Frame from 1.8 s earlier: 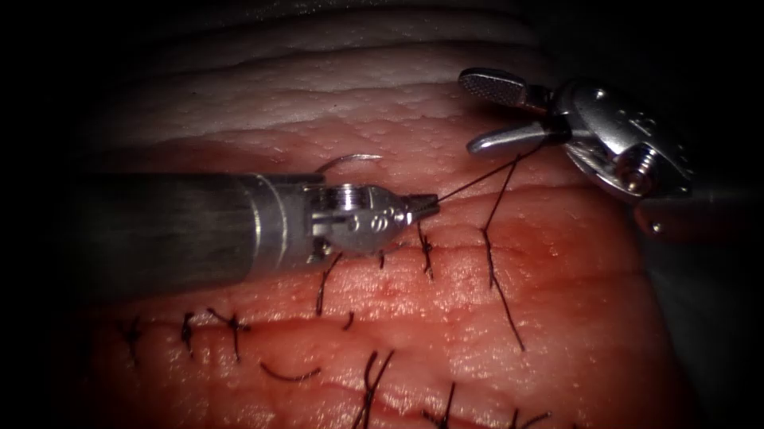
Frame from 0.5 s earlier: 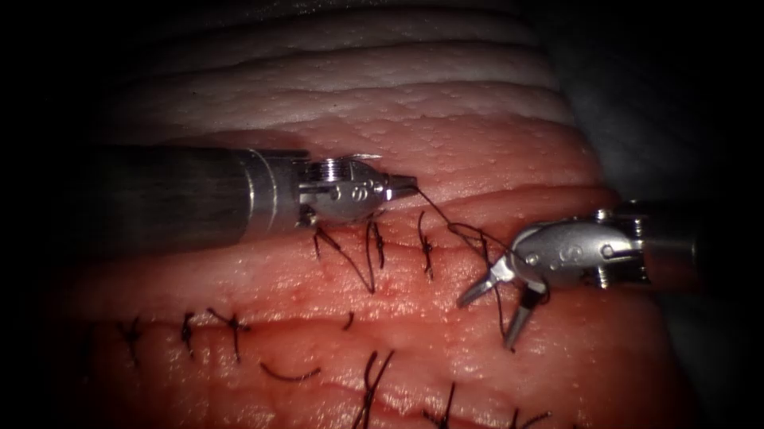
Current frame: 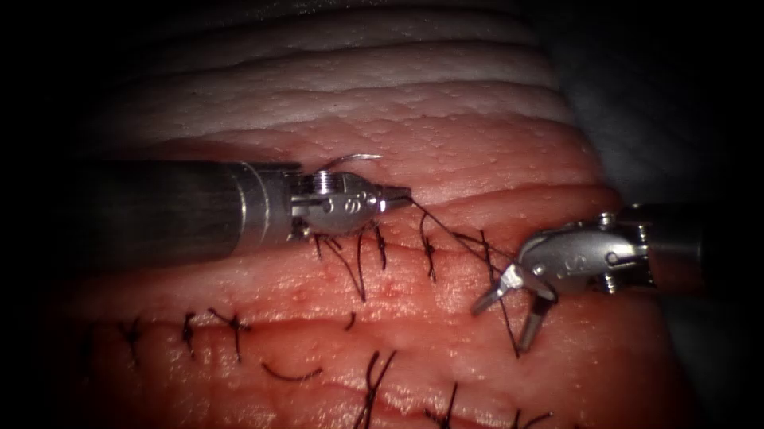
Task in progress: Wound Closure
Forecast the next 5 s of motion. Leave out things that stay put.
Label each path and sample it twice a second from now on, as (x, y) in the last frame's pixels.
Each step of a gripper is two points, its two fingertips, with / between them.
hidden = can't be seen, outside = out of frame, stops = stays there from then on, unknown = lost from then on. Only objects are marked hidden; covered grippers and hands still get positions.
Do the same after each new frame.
curved suture needle: (326, 184) (326, 184) (326, 184) (326, 184) (324, 196) (321, 216) (302, 251) (284, 287) (271, 311) (282, 307) (294, 303)
black suture thread: (446, 242) (444, 250) (419, 280) (394, 309) (398, 329) (420, 343) (443, 338) (465, 332) (489, 334) (486, 306) (482, 279)
short black thread tail: (513, 341) (510, 340) (482, 299) (455, 259) (452, 240) (464, 236) (472, 214) (480, 193) (488, 176) stops
left gripper: (411, 191)/(412, 200) (413, 205)/(414, 214) (405, 273)/(406, 283) (397, 342)/(398, 351) outside outside outside outside outside outside (442, 217)/(438, 229)
right gripper: (474, 311)/(523, 350) (492, 330)/(516, 347) (478, 300)/(495, 313) (464, 271)/(474, 280) (467, 249)/(469, 250) (481, 232)/(474, 223) (482, 217)/(474, 192) (483, 202)/(474, 161) (497, 176)/(488, 119) (484, 191)/(479, 152) (471, 205)/(469, 186)

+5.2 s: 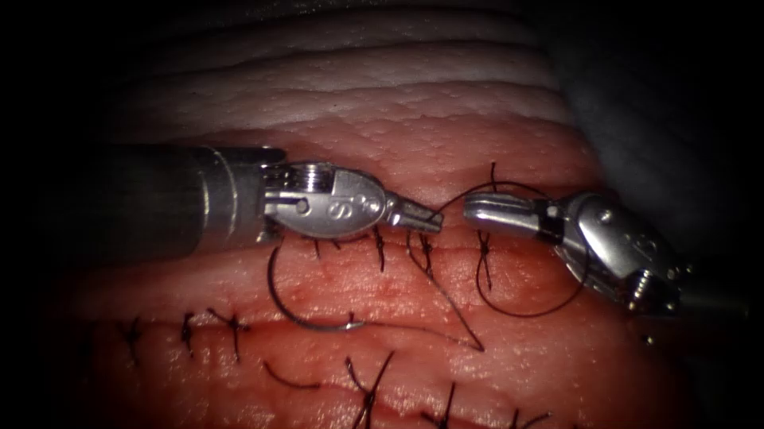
curved suture needle: (298, 302) (298, 302) hidden (298, 302) (298, 302) (294, 278) (315, 246) (335, 215) (353, 189) (357, 184) (362, 179)
black suture thread: (481, 268) (478, 289) (473, 290) (470, 288) (456, 276) (449, 188) (440, 154) (432, 120) (426, 93) (431, 91) (436, 89)
short black thread tail: (493, 176) (493, 176) (493, 176) (493, 176) (493, 179) hidden hidden hidden hidden hidden (503, 303)
left gripper: (442, 217)/(438, 229) (467, 286)/(463, 298) (476, 299)/(472, 311) (474, 292)/(470, 304) (449, 261)/(445, 273) (415, 99)/(412, 111) outside outside outside outside outside
right gripper: (466, 211)/(466, 199) (463, 186)/(484, 164) (466, 177)/(512, 142) (457, 180)/(500, 150) (470, 182)/(479, 173) (474, 210)/(481, 200) (473, 235)/(480, 225) (471, 260)/(479, 250) (473, 281)/(484, 268) (486, 288)/(515, 258) (499, 294)/(546, 247)

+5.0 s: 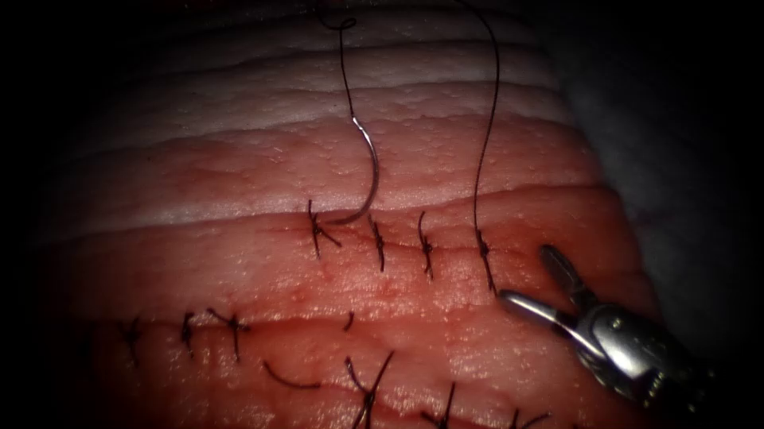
curved suture needle: (362, 179) (383, 207) (396, 222) (396, 228) (399, 240) (407, 238) (399, 241) (340, 267) (303, 284) (299, 289) (295, 293)
black suture thread: (436, 89) (413, 124) (395, 153) (391, 176) (405, 199) (399, 239) (330, 289) (240, 198) (182, 153) (175, 176) (169, 200)
left gripper: outside outside (324, 74)/(324, 92) (343, 107)/(343, 128) (367, 151)/(367, 173) (316, 209)/(317, 230) (204, 291)/(203, 312) outside outside outside (122, 231)/(138, 405)
right gripper: (499, 294)/(546, 247) (478, 268)/(520, 220) (455, 247)/(495, 198) (429, 234)/(471, 184) (424, 211)/(454, 178) (465, 204)/(486, 182) (524, 240)/(569, 191) (553, 240)/(598, 194) (569, 243)/(615, 199) (566, 250)/(611, 206) (563, 258)/(608, 214)

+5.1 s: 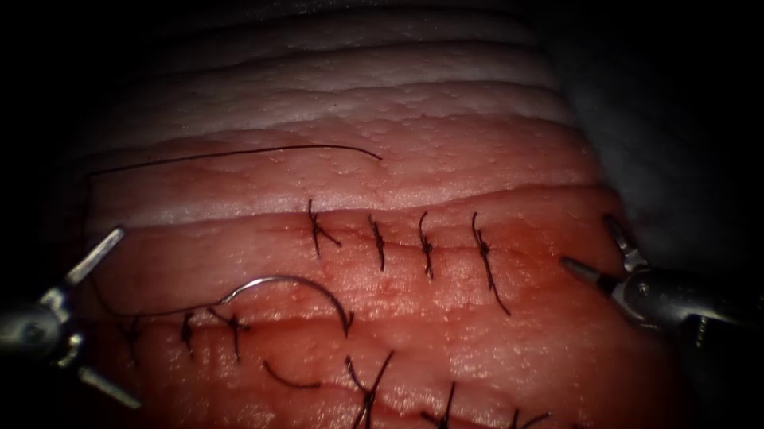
short black thread tail: (503, 303) (503, 303) (503, 303) (503, 303) (503, 303) hidden hidden hidden hidden hidden (458, 330)
left gripper: (122, 231)/(138, 405) (259, 315)/(253, 427) (383, 290)/(382, 381) (488, 272)/(491, 341) (513, 284)/(513, 324) (505, 287)/(505, 297) (495, 282)/(495, 292) (490, 280)/(490, 291) (492, 284)/(492, 294) (485, 311)/(485, 321) (472, 332)/(470, 367)
right gripper: (562, 260)/(608, 216) (562, 266)/(608, 219) (563, 272)/(604, 220) (563, 278)/(601, 222) (559, 285)/(596, 227) (526, 304)/(550, 241) (479, 299)/(489, 238) (444, 293)/(443, 232) (428, 272)/(425, 230) (444, 262)/(453, 230) (497, 287)/(514, 224)

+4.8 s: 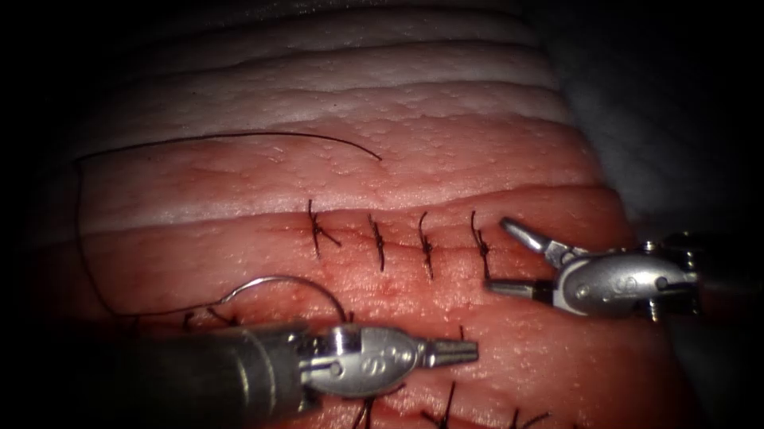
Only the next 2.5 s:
short black thread tail: (462, 336) (453, 321) (454, 317) stops
left gripper: (477, 346)/(477, 356) (465, 312)/(458, 384) (421, 277)/(420, 378) (348, 243)/(350, 340) (279, 216)/(279, 289) (272, 205)/(270, 276)
right gripper: (486, 285)/(501, 222) (513, 291)/(532, 227) (501, 293)/(523, 224) (493, 298)/(507, 226) (503, 303)/(504, 229) (506, 298)/(507, 224)

